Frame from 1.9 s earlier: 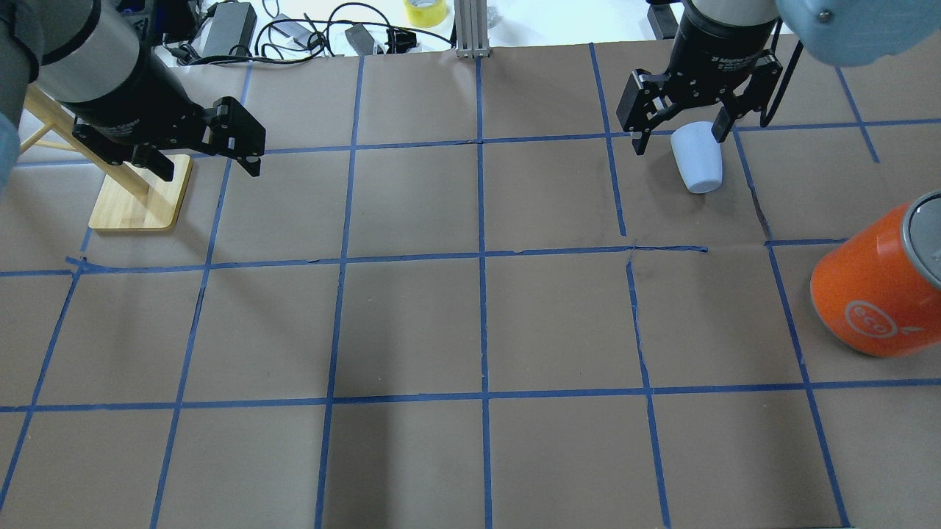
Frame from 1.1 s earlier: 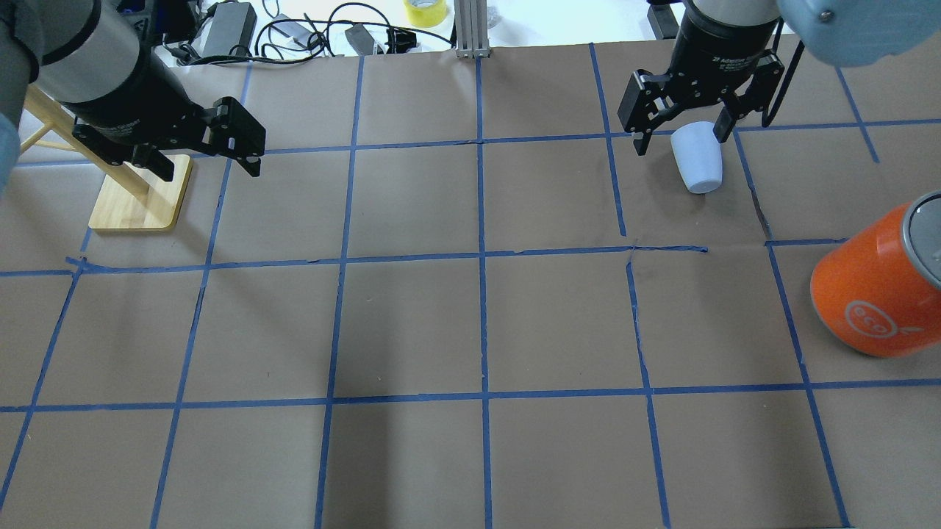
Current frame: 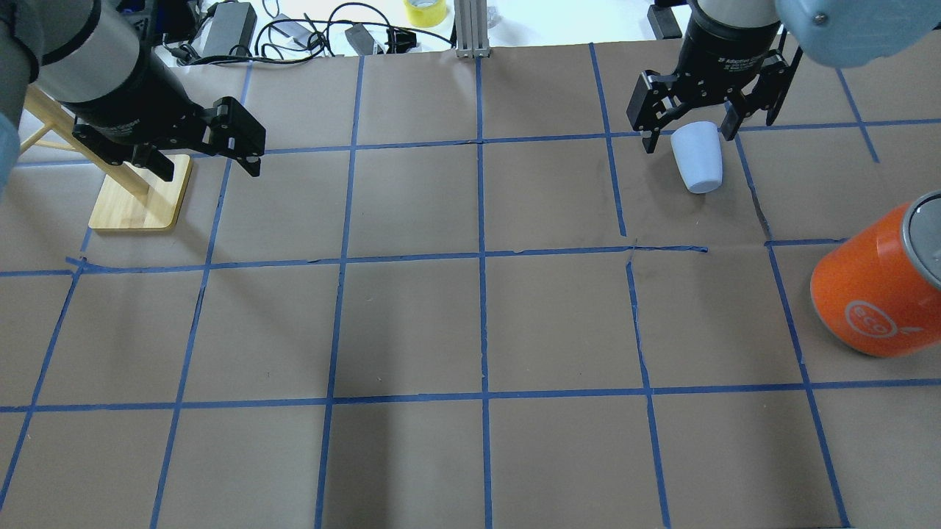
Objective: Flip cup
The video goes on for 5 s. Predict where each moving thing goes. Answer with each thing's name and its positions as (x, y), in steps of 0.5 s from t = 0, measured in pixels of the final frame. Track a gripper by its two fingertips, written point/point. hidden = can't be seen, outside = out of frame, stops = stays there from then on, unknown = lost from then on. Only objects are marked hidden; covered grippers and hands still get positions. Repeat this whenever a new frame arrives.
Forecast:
pale blue cup: (698, 157) (698, 157) (698, 157) (698, 157) (698, 157) (697, 157) (673, 154) (618, 146) hidden hidden hidden
robot's right gripper: (650, 148)/(723, 136) (671, 141)/(737, 131) (694, 143)/(752, 136) (687, 146)/(739, 143) (671, 160)/(721, 157) (669, 160)/(714, 155) (661, 147)/(701, 140) (573, 148)/(609, 128) (487, 183)/(509, 147) (446, 208)/(454, 167) (425, 228)/(425, 187)

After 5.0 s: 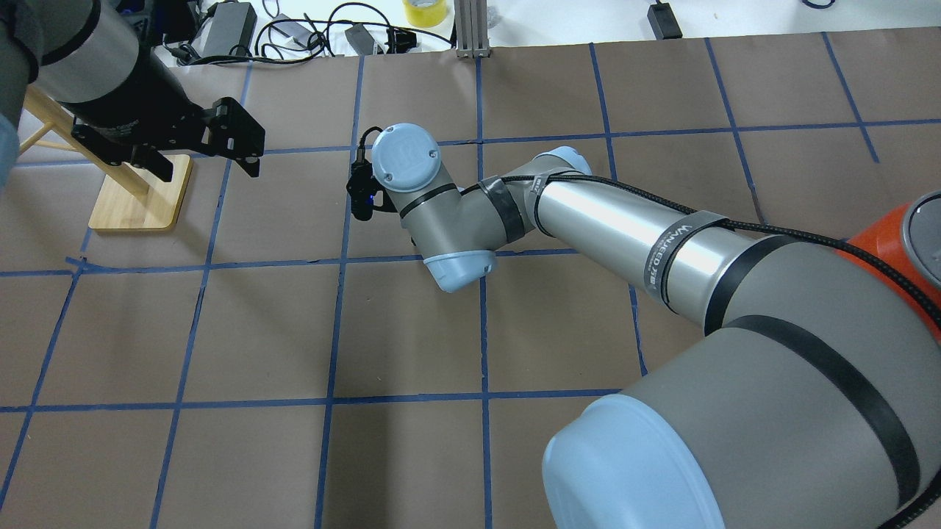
pale blue cup: hidden hidden hidden hidden (416, 220) (416, 220) (416, 220) (416, 220) (416, 220) (421, 208) (367, 186)
robot's left gripper: (174, 174)/(253, 169) (174, 175)/(253, 169) (176, 167)/(253, 164) (179, 155)/(254, 151) (225, 152)/(289, 138) (298, 168)/(344, 150) (346, 203)/(380, 188) (381, 208)/(405, 187) (405, 207)/(420, 186) (418, 192)/(419, 190) (389, 153)/(391, 152)
robot's right gripper: (425, 228)/(425, 187) (418, 239)/(415, 198) (411, 244)/(408, 199) (410, 229)/(410, 179) (439, 202)/(464, 156) (571, 149)/(613, 114) (652, 142)/(713, 129) (654, 127)/(728, 127) (636, 141)/(709, 144) (650, 141)/(726, 143) (651, 137)/(728, 139)

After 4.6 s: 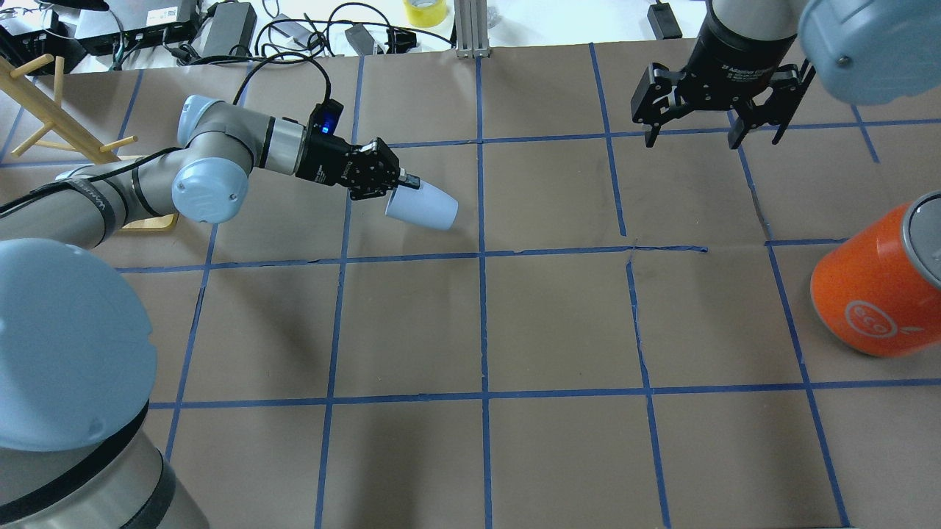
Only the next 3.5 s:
pale blue cup: (422, 206) (356, 182) (290, 158) (271, 167) (266, 184) stops
robot's left gripper: (417, 188)/(418, 187) (377, 147)/(378, 145) (303, 138)/(305, 138) (277, 160)/(279, 161) (277, 167)/(290, 171) (251, 138)/(296, 152) (208, 122)/(274, 129) (207, 145)/(283, 149)
robot's right gripper: (650, 141)/(727, 143) (651, 137)/(728, 139) (651, 137)/(728, 139) (651, 137)/(728, 140) (652, 139)/(728, 141) (652, 152)/(728, 154) (669, 150)/(747, 148) (664, 142)/(743, 143)

